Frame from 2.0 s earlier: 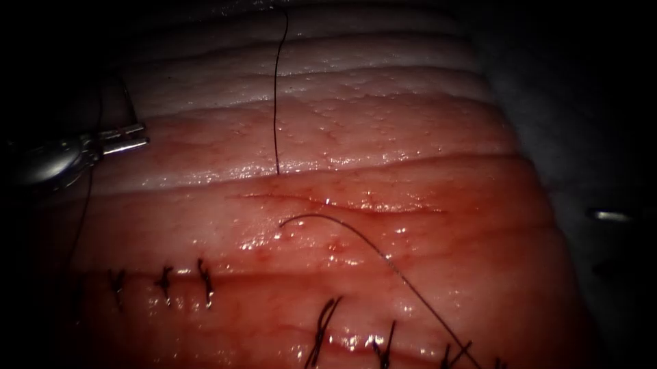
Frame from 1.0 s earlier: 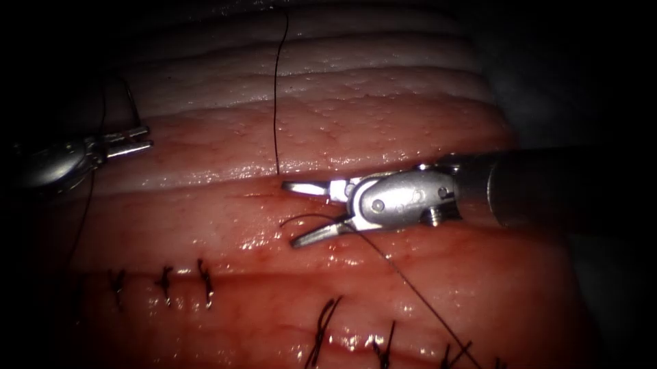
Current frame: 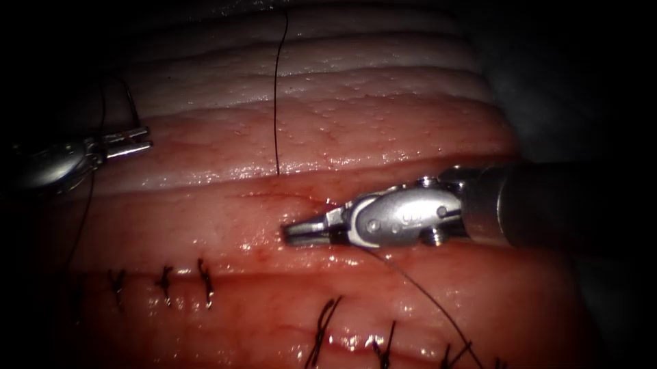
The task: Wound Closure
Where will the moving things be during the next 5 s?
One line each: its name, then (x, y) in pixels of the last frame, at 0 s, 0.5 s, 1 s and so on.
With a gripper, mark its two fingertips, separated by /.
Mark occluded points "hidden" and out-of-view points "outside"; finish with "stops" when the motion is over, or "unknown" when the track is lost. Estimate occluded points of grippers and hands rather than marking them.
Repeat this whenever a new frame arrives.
curved suture needle: (137, 117) (137, 117) (138, 118) (138, 118) (138, 118) (142, 116) (144, 112) (145, 108) (167, 108) (203, 109) (211, 110)
black suture thread: (281, 225) (233, 231) (192, 234) (180, 225) (180, 225) (180, 225) (180, 225) (180, 225) (179, 224) stops
left gripper: (147, 131)/(151, 144) (150, 132)/(153, 144) (152, 132)/(155, 145) (152, 132)/(155, 146) (153, 133)/(156, 146) (157, 133)/(160, 146) (159, 128)/(162, 140) (162, 123)/(165, 135) (179, 118)/(185, 135) (206, 112)/(217, 138) (214, 155)/(221, 192)
right gripper: (283, 230)/(285, 241) outside outside outside (308, 247)/(329, 305) (280, 152)/(283, 212) (261, 137)/(261, 176) (242, 122)/(240, 140) (250, 104)/(240, 123) (277, 85)/(255, 120) (317, 77)/(295, 114)

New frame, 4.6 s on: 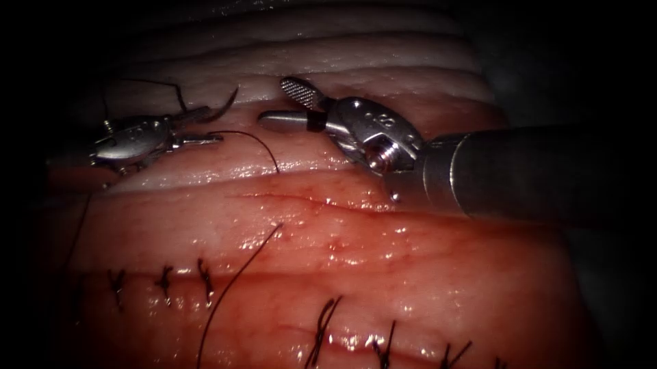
black suture thread: (177, 220) (177, 220) (177, 220) (177, 220) (177, 220) (178, 219) (212, 216) (230, 215) (237, 215) (238, 215) (243, 212)
left gripper: (211, 111)/(223, 138) (214, 167)/(220, 206) (217, 223)/(218, 273) (215, 270)/(218, 332) (214, 311)/(210, 362) (229, 339)/(227, 358) (274, 280)/(274, 292) (292, 247)/(292, 259) (300, 231)/(300, 243) (299, 201)/(293, 258) (320, 203)/(315, 290)
right gripper: (282, 81)/(258, 119) (326, 75)/(304, 113) (370, 70)/(350, 108) (385, 78)/(367, 117) (384, 87)/(366, 128) (379, 117)/(369, 163) (344, 147)/(341, 210) (292, 149)/(295, 214) (261, 158)/(264, 191) (256, 163)/(256, 175) (262, 147)/(261, 157)

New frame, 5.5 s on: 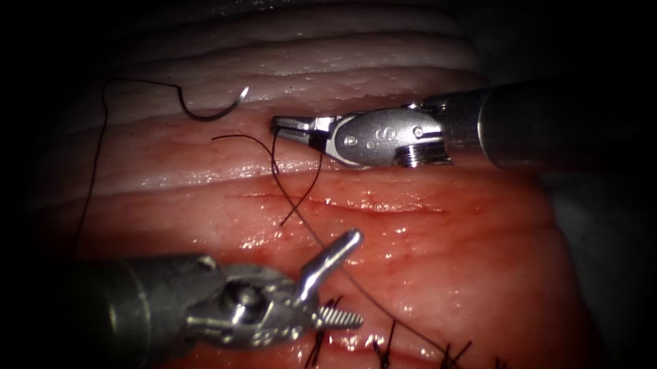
black suture thread: (250, 207) (250, 207) (237, 209) (204, 211) (176, 212) (169, 209) (168, 205) (176, 202) (192, 200) (209, 206) (220, 214)
left gripper: (359, 235)/(362, 322) (400, 254)/(399, 325) (359, 277)/(361, 313) (263, 288)/(268, 298) (151, 275)/(155, 284) (125, 276)/(129, 285) (120, 274)/(124, 285) (141, 249)/(145, 260) (188, 227)/(191, 238) (239, 238)/(240, 249) (269, 263)/(270, 274)
right gripper: (272, 121)/(271, 131) (271, 120)/(270, 130) (274, 120)/(273, 131) (280, 130)/(279, 140) (269, 164)/(271, 219) (279, 142)/(281, 180) (283, 121)/(284, 131) (235, 149)/(237, 159) (201, 152)/(204, 168) (171, 136)/(175, 180) (146, 143)/(157, 201)

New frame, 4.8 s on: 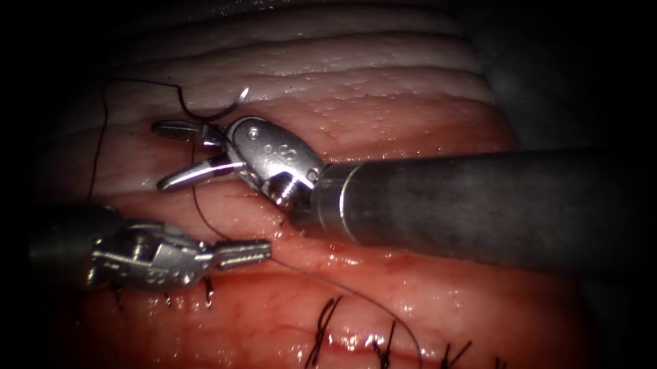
black suture thread: (220, 210) (221, 214) (220, 208) (209, 202) (207, 201) (202, 199) (204, 199) (209, 200) (222, 207) (240, 212) (245, 206)
left gripper: (270, 245)/(270, 255) (259, 259)/(259, 270) (234, 208)/(234, 220) (210, 132)/(210, 143) (214, 117)/(214, 128) (199, 127)/(198, 137) (199, 146)/(197, 157) (204, 167)/(201, 178) (224, 214)/(221, 225) (250, 238)/(248, 249) (260, 212)/(260, 223)
right gripper: (153, 127)/(158, 187) (151, 163)/(163, 220) (165, 186)/(178, 241) (170, 198)/(188, 252) (173, 194)/(193, 248) (183, 170)/(199, 220) (186, 157)/(197, 200) (186, 147)/(193, 183) (197, 140)/(202, 183) (226, 134)/(216, 178) (249, 124)/(225, 170)

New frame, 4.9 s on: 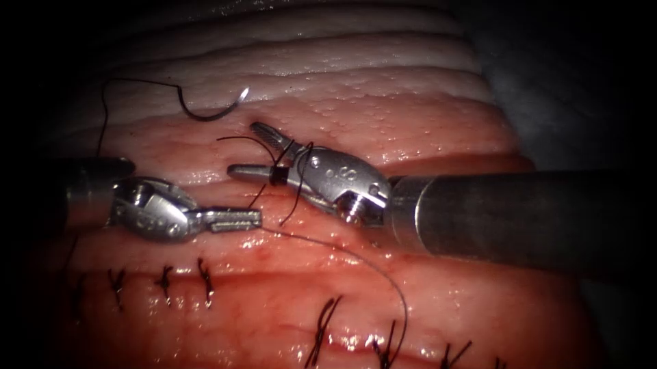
black suture thread: (246, 206) (242, 205) (239, 203) (239, 202) (228, 190) (223, 169) (221, 163) (221, 160) (217, 161) (213, 164) (208, 167)
left gripper: (261, 213)/(261, 224) (256, 208)/(256, 219) (253, 206)/(253, 217) (248, 189)/(248, 200) (241, 106)/(242, 116) (258, 14)/(259, 21) (276, 0)/(277, 1) (281, 0)/(282, 0) outside outside outside
right gripper: (251, 125)/(227, 170) (237, 121)/(217, 167) (225, 117)/(211, 151) (228, 135)/(220, 151) (252, 174)/(246, 183) (260, 201)/(253, 209) (259, 209)/(251, 218) (268, 199)/(260, 208) (264, 206)/(257, 216) (257, 219)/(250, 229) (251, 235)/(245, 245)

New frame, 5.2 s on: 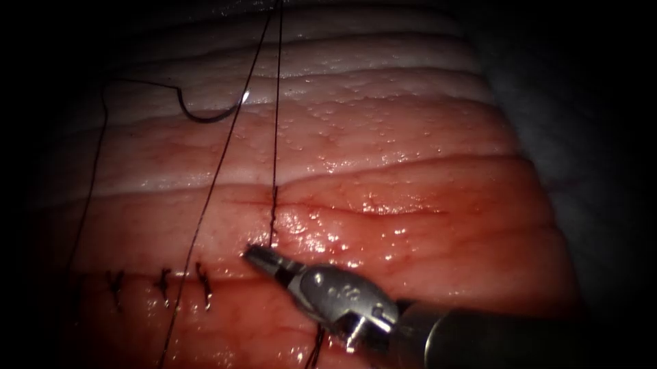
black suture thread: (205, 168) (202, 168) (226, 170) (272, 178) (268, 191) (264, 199) (269, 200) (274, 202) (277, 203) stops
left gripper: outside outside outside (276, 52)/(275, 61) (245, 163)/(242, 174) (249, 207)/(248, 219) (242, 198)/(240, 210) (234, 190)/(233, 201) (230, 184)/(230, 195) (234, 183)/(234, 194) (238, 182)/(237, 193)
right gripper: (249, 245)/(243, 255) (257, 248)/(250, 258) (269, 235)/(240, 284) (298, 213)/(279, 255) (281, 193)/(278, 213) (239, 182)/(239, 192) (244, 203)/(247, 212) (249, 223)/(254, 233) (254, 239)/(261, 248) (260, 246)/(268, 254) (266, 253)/(275, 261)

